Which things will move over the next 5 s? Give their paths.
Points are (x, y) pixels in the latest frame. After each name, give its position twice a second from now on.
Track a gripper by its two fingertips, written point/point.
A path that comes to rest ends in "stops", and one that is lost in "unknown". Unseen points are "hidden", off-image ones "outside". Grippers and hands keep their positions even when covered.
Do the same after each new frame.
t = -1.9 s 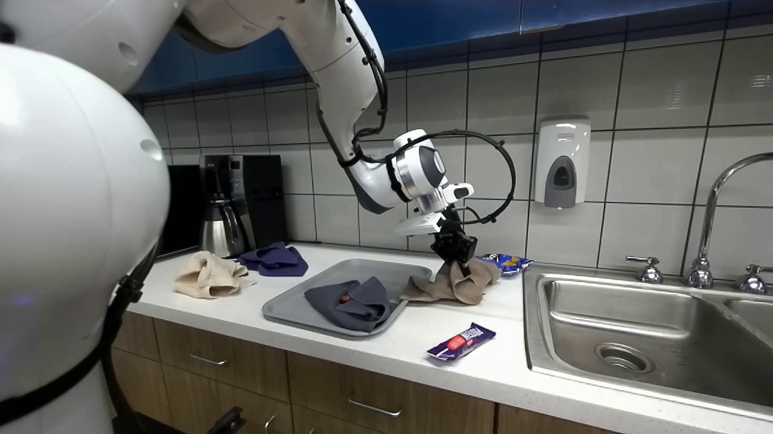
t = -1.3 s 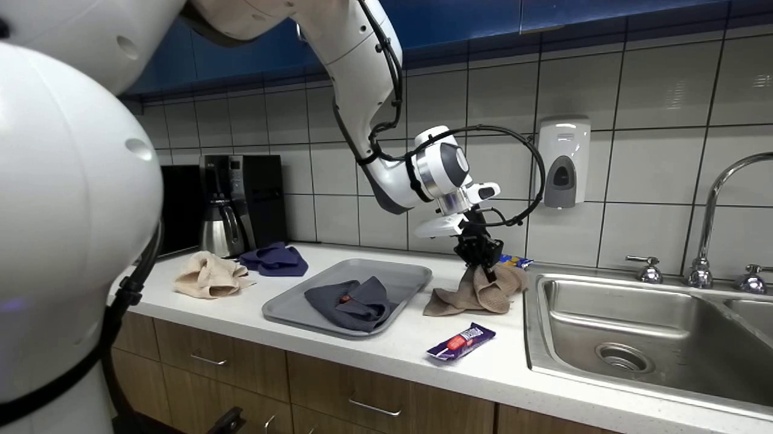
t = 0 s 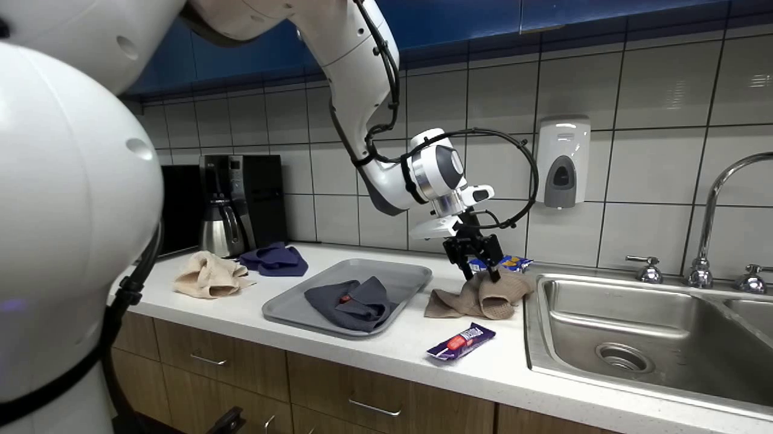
gripper: (497, 280)/(472, 280) (480, 272)/(451, 272) (458, 265)/(430, 264) (437, 265)/(408, 264) (413, 272)/(383, 270) (395, 276)/(365, 275) (383, 283)/(353, 281) (379, 291)/(348, 290) (379, 295)/(347, 293) (379, 302)/(348, 300) (375, 310)/(353, 307)

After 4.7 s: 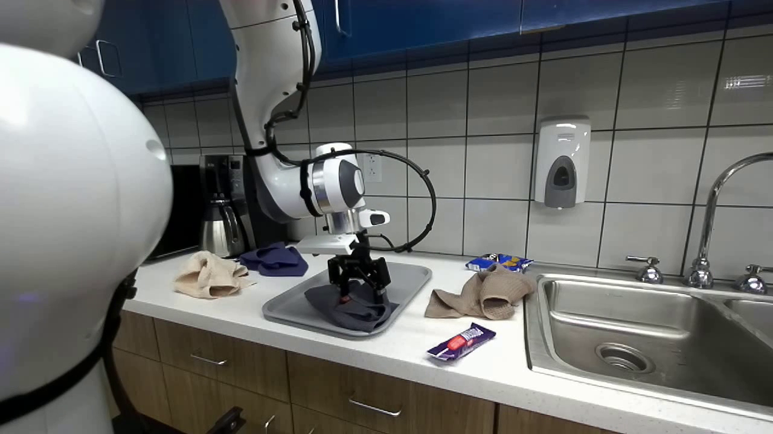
dark grey towel with red tag: (351, 305) (353, 304) (354, 304) (349, 299) (344, 294) (329, 283) (314, 272) (297, 265) (281, 259) (273, 263) (264, 268)
gripper: (379, 304)/(348, 302) (372, 310)/(356, 308) (367, 308)/(364, 308) (367, 305)/(363, 305) (357, 292)/(354, 291) (340, 277)/(337, 277) (321, 264)/(318, 264) (306, 253)/(302, 253) (286, 247)/(283, 247) (269, 248)/(266, 248) (266, 255)/(262, 255)

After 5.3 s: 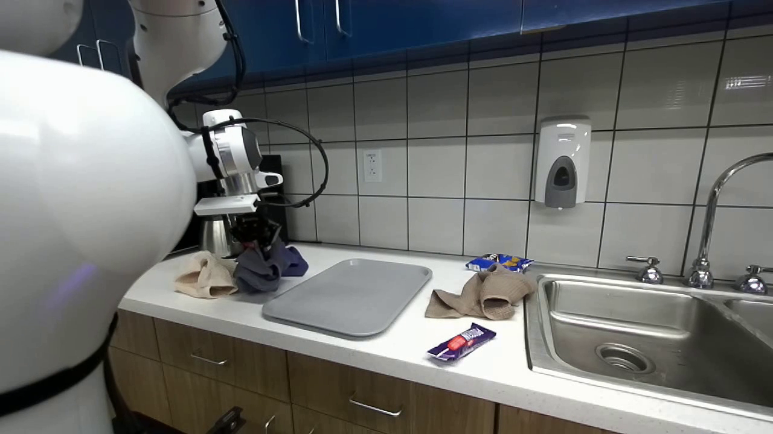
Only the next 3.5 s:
gripper: (267, 259)/(263, 259) (268, 264)/(265, 264) (269, 269)/(266, 270) (279, 265)/(261, 267) (288, 255)/(259, 258) (299, 245)/(269, 248) (318, 238)/(288, 240) (338, 230)/(308, 231)

